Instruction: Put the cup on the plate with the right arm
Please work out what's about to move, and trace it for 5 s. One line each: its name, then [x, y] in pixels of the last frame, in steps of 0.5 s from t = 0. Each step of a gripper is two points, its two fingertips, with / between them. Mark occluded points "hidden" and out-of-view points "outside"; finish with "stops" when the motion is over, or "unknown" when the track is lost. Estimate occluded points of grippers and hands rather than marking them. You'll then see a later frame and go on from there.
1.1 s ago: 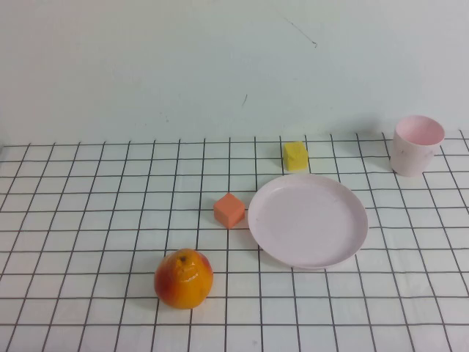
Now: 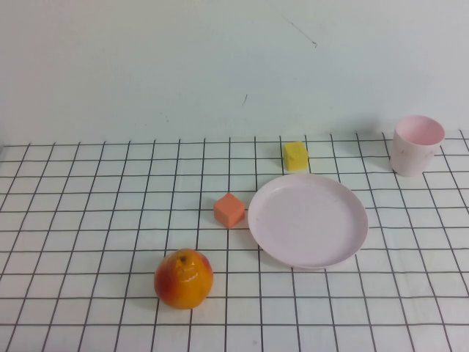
pink cup: [416, 145] [416, 145] [416, 145] [416, 145] [416, 145] [416, 145] [416, 145] [387, 142] [330, 160] [311, 199] [311, 204]
robot's right gripper: outside outside outside outside outside [444, 119]/[468, 113] [425, 136]/[436, 134] [425, 111]/[427, 111] [319, 150]/[320, 149] [312, 196]/[319, 186] [317, 61]/[327, 48]

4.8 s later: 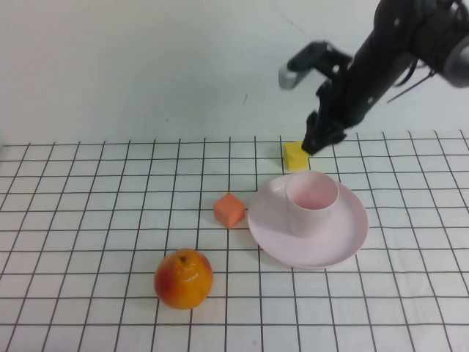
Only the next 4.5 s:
robot's right gripper: [308, 150]/[317, 140] outside outside outside outside outside outside outside outside outside

